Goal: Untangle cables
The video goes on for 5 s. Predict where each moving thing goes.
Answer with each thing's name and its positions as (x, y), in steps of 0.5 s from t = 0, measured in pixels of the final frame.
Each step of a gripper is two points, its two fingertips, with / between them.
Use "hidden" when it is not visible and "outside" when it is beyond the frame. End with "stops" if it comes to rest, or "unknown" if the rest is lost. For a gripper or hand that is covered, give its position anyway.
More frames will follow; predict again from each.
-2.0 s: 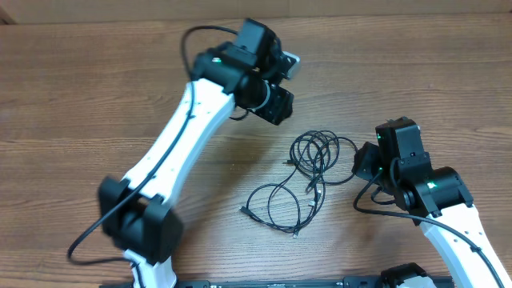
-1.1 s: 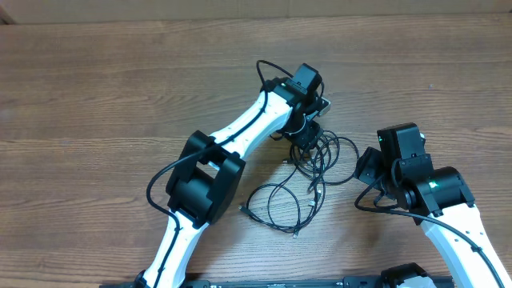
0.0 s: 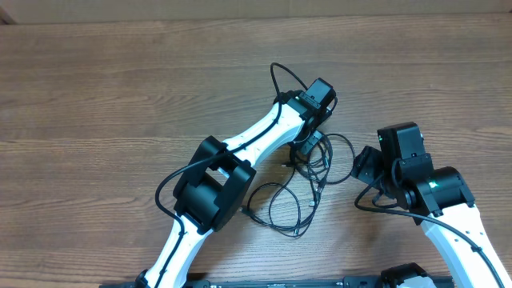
tangled black cables: (302, 182) (290, 158) (291, 150) (293, 151) (268, 122) (257, 107) (254, 99) (242, 93) (218, 99) (237, 122) (275, 138)
robot's left gripper: (296, 141)/(297, 141) (288, 104)/(288, 104) (291, 103)/(291, 103) (295, 107)/(295, 107) (233, 74)/(233, 74) (211, 65)/(211, 65) (189, 59)/(189, 60) (159, 50)/(159, 50) (120, 45)/(120, 45) (179, 47)/(179, 48) (251, 78)/(251, 78)
robot's right gripper: (358, 162)/(383, 174) (336, 138)/(363, 148) (314, 119)/(335, 125) (325, 132)/(325, 132) (351, 156)/(351, 156) (391, 181)/(391, 181) (398, 168)/(421, 192) (413, 173)/(439, 204) (440, 179)/(463, 214) (367, 135)/(392, 151) (311, 129)/(332, 125)

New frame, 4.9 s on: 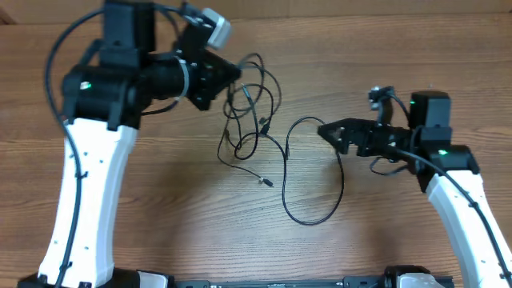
tangled black cables: (274, 138) (282, 137) (284, 138) (283, 142) (282, 149) (281, 156) (277, 159) (277, 160) (284, 163) (286, 159) (286, 154)
robot's left gripper: (240, 73)/(240, 73) (272, 79)/(272, 80) (274, 77)/(274, 77) (272, 76)/(272, 76) (258, 90)/(259, 90) (259, 117)/(259, 118) (249, 113)/(249, 113) (250, 119)/(250, 119) (266, 126)/(266, 127) (259, 121)/(267, 138) (253, 127)/(254, 129)
robot's right gripper: (320, 131)/(342, 130) (273, 148)/(292, 136) (280, 142)/(283, 141) (325, 164)/(326, 165) (304, 137)/(335, 141) (279, 127)/(303, 114) (271, 147)/(288, 129) (270, 146)/(289, 126) (271, 133)/(284, 116) (279, 119)/(279, 119) (280, 105)/(280, 105)

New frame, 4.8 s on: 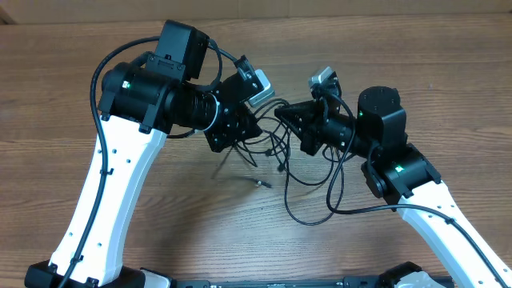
tangled black cables: (286, 155) (287, 152) (289, 150) (293, 150) stops
robot's left gripper: (255, 124)/(260, 132) (250, 126)/(251, 126) (253, 124)/(254, 126) (248, 118)/(256, 129) (250, 106)/(263, 115) (275, 97)/(288, 107) (284, 98)/(294, 103) (286, 103)/(296, 106) (296, 107)/(298, 107) (297, 107)/(298, 107) (295, 114)/(306, 117)
robot's right gripper: (279, 110)/(279, 110) (290, 96)/(290, 96) (308, 96)/(308, 96) (321, 89)/(321, 89) (312, 86)/(312, 86) (306, 90)/(306, 90) (305, 90)/(305, 90) (305, 89)/(305, 89) (305, 89)/(305, 89) (304, 89)/(304, 89) (308, 85)/(308, 85)

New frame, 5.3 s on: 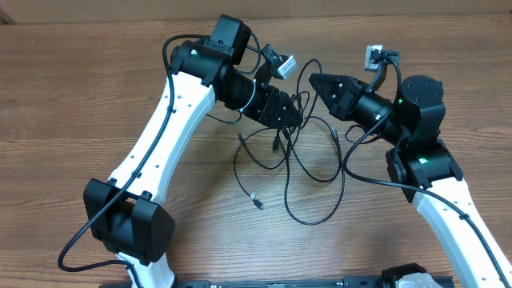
robot's left gripper: (291, 117)/(302, 121) (300, 116)/(310, 122) (308, 113)/(316, 118) (307, 113)/(311, 116) (303, 111)/(303, 111) (268, 98)/(268, 98) (259, 103)/(259, 103) (287, 123)/(287, 123) (299, 132)/(299, 132) (271, 128)/(271, 128) (229, 110)/(229, 111)
robot's right gripper: (315, 77)/(315, 77) (316, 76)/(316, 76) (310, 79)/(310, 79) (307, 78)/(307, 78) (306, 83)/(307, 83) (326, 108)/(326, 108) (358, 128)/(363, 133) (296, 130)/(304, 135) (295, 135)/(299, 139) (306, 142)/(306, 142) (330, 135)/(330, 135)

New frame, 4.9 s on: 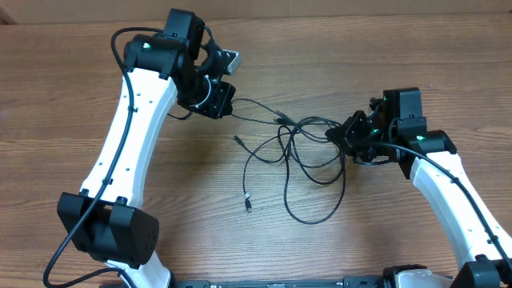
tangled black cables: (297, 154) (301, 157) (301, 159) (296, 159) (296, 157) (298, 154) (294, 149) (288, 143) (294, 155) (294, 150) (292, 147)
robot's left gripper: (230, 111)/(230, 111) (220, 107)/(220, 107) (229, 105)/(229, 105) (261, 116)/(268, 120) (269, 120)/(275, 124) (269, 115)/(276, 119) (255, 103)/(255, 104) (238, 101)/(238, 101) (283, 131)/(283, 131) (282, 138)/(282, 138) (242, 100)/(245, 101)
robot's right gripper: (330, 135)/(330, 135) (344, 146)/(344, 146) (303, 138)/(303, 138) (297, 140)/(297, 140) (287, 130)/(287, 130) (286, 129)/(286, 129) (286, 132)/(286, 132) (291, 127)/(291, 127) (290, 124)/(290, 124) (291, 100)/(291, 100) (283, 113)/(283, 113)

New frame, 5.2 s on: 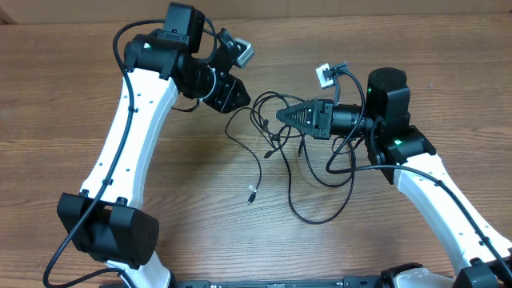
robot's left gripper: (243, 98)/(249, 101) (246, 106)/(251, 110) (243, 111)/(248, 116) (243, 110)/(248, 115) (243, 108)/(250, 115) (245, 110)/(252, 117) (245, 112)/(252, 119) (245, 113)/(252, 119) (250, 107)/(257, 113) (262, 96)/(268, 101) (281, 101)/(287, 107)

